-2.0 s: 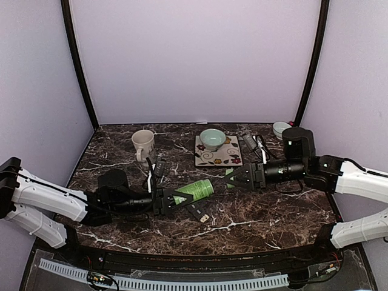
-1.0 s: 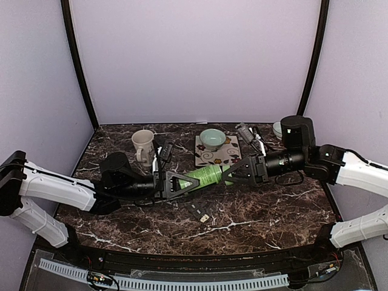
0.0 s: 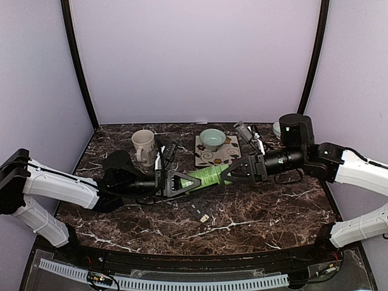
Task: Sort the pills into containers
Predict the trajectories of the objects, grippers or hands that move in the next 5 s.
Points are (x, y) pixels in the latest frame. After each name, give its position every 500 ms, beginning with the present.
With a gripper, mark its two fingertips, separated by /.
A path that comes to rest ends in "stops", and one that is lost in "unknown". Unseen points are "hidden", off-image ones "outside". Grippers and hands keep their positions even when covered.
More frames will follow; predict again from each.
green pill bottle: (203, 178) (202, 177) (202, 177) (203, 177) (205, 176) (208, 179) (209, 176) (210, 168) stops
green bottle cap: (226, 174) (226, 173) (225, 172) (225, 172) (227, 171) (229, 174) (229, 171) (230, 159) (228, 156) (226, 154) (224, 155)
robot's left gripper: (200, 185)/(199, 183) (199, 183)/(198, 182) (199, 184)/(198, 183) (201, 185)/(200, 184) (203, 183)/(202, 182) (206, 185)/(205, 184) (207, 181)/(207, 181) (211, 174)/(209, 173) (209, 174)/(207, 174) (210, 171)/(211, 173) (205, 173)/(210, 177)
robot's right gripper: (222, 176)/(223, 173) (222, 174)/(224, 171) (221, 173)/(223, 170) (221, 174)/(222, 172) (222, 173)/(223, 171) (223, 176)/(225, 176) (222, 169)/(225, 173) (222, 156)/(224, 160) (220, 156)/(221, 159) (217, 150)/(221, 155) (215, 153)/(220, 159)

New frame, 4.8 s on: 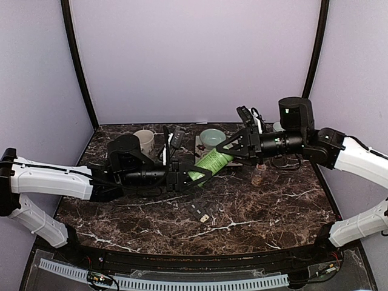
green pill bottle: (209, 165) (207, 169) (202, 169) (202, 166) (203, 161) (202, 157) (198, 163) (191, 163) (178, 151) (173, 147) (171, 149)
green bottle cap: (226, 154) (222, 157) (217, 157) (214, 152) (213, 147) (211, 143) (211, 148) (207, 150) (196, 138) (192, 135) (192, 138)
robot's left gripper: (208, 172)/(211, 175) (203, 173)/(211, 180) (196, 171)/(207, 181) (193, 164)/(207, 177) (194, 152)/(212, 163) (190, 153)/(209, 165) (185, 158)/(203, 171) (180, 160)/(197, 173) (170, 153)/(187, 164) (168, 150)/(183, 160) (163, 147)/(173, 153)
robot's right gripper: (216, 151)/(220, 157) (213, 154)/(218, 161) (207, 154)/(213, 162) (205, 151)/(211, 159) (204, 137)/(208, 147) (204, 136)/(208, 146) (203, 140)/(210, 151) (203, 141)/(210, 152) (206, 141)/(214, 152) (210, 142)/(219, 151) (225, 137)/(229, 143)

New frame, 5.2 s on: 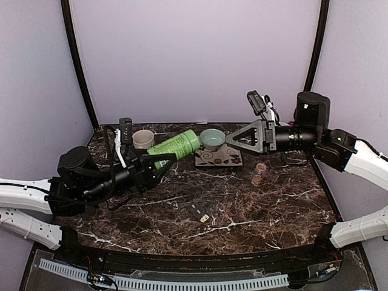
green pill bottle: (170, 150) (181, 159) (188, 163) (191, 164) (191, 163) (192, 164) (193, 163) (193, 162) (193, 161) stops
green bottle cap: (192, 140) (203, 153) (211, 159) (214, 161) (214, 160) (215, 161) (216, 160) (216, 159) (216, 158) stops
robot's left gripper: (167, 151)/(175, 156) (180, 163)/(184, 166) (186, 165)/(187, 167) (189, 167)/(190, 168) (190, 168)/(190, 168) (191, 167)/(191, 168) (191, 167)/(191, 168) (191, 165)/(191, 165) (192, 165)/(191, 165) (193, 165)/(191, 165) (195, 163)/(194, 163)
robot's right gripper: (226, 139)/(228, 143) (228, 146)/(226, 147) (221, 158)/(220, 157) (218, 161)/(217, 160) (217, 162)/(217, 161) (217, 155)/(218, 152) (220, 151)/(221, 149) (217, 158)/(217, 156) (215, 159)/(214, 159) stops

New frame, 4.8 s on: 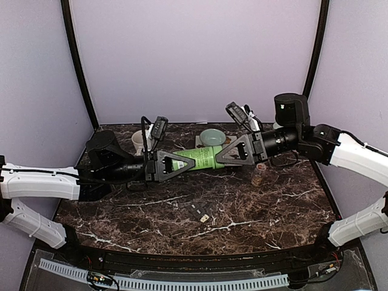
green pill bottle: (195, 159) (196, 158) (193, 159) (193, 167) (192, 166) (181, 156) (188, 159) (195, 162) (198, 159) (201, 157) (201, 152)
green bottle cap: (218, 156) (218, 155) (215, 156) (214, 161) (212, 159) (202, 147) (209, 152) (217, 157) (221, 154) (225, 152) (226, 147)
robot's left gripper: (195, 164)/(194, 164) (196, 160)/(195, 162) (193, 161)/(194, 165) (191, 167)/(197, 175) (188, 164)/(196, 173) (177, 156)/(184, 164) (173, 154)/(176, 157) (193, 171)/(192, 169) (199, 164)/(195, 160) (203, 164)/(199, 160) (205, 162)/(200, 158)
robot's right gripper: (216, 160)/(215, 160) (214, 156)/(215, 160) (210, 154)/(212, 163) (208, 155)/(211, 168) (207, 153)/(210, 167) (208, 140)/(213, 158) (218, 131)/(222, 140) (228, 144)/(229, 140) (227, 158)/(227, 150) (226, 161)/(224, 153) (223, 157)/(223, 153)

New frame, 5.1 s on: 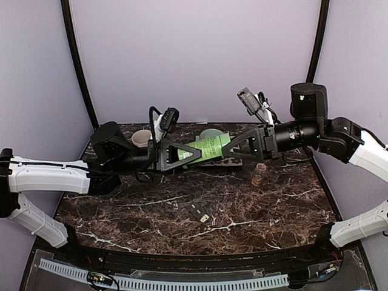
green pill bottle: (201, 150) (200, 146) (199, 156) (198, 167) (201, 180) (224, 175) (258, 159) (279, 158) (280, 167) (275, 171) (274, 173)
green bottle cap: (226, 145) (223, 139) (219, 148) (216, 157) (219, 169) (236, 164) (267, 152) (282, 150) (282, 157) (278, 161) (277, 163)
robot's left gripper: (205, 158)/(200, 155) (202, 145)/(202, 147) (196, 163)/(204, 174) (192, 162)/(202, 175) (188, 144)/(204, 161) (171, 140)/(193, 154) (169, 148)/(192, 159) (169, 151)/(192, 166) (167, 159)/(190, 175) (163, 157)/(186, 171) (162, 156)/(185, 170)
robot's right gripper: (222, 153)/(222, 150) (215, 138)/(218, 144) (208, 153)/(213, 162) (207, 153)/(212, 162) (208, 170)/(216, 176) (229, 165)/(240, 164) (262, 150)/(276, 149) (278, 149)/(291, 149) (277, 159)/(289, 159) (272, 163)/(283, 163) (272, 164)/(283, 165)

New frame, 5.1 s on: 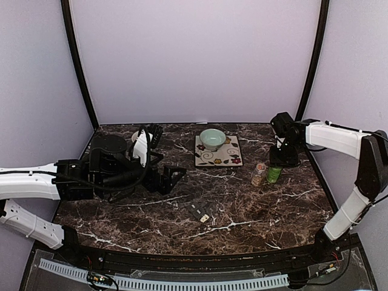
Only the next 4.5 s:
robot's left gripper: (162, 156)/(185, 170) (162, 156)/(184, 170) (162, 156)/(184, 170) (162, 156)/(184, 170) (161, 156)/(183, 169) (162, 184)/(182, 194) (171, 210)/(190, 217) (179, 209)/(197, 214) (180, 206)/(193, 209) (183, 205)/(194, 208)
robot's right gripper: (272, 164)/(283, 165) (273, 166)/(284, 167) (273, 166)/(285, 167) (272, 167)/(286, 168) (275, 145)/(290, 147) (249, 147)/(263, 145) (235, 188)/(247, 185) (228, 199)/(237, 197) (225, 200)/(230, 199) (222, 203)/(225, 202)

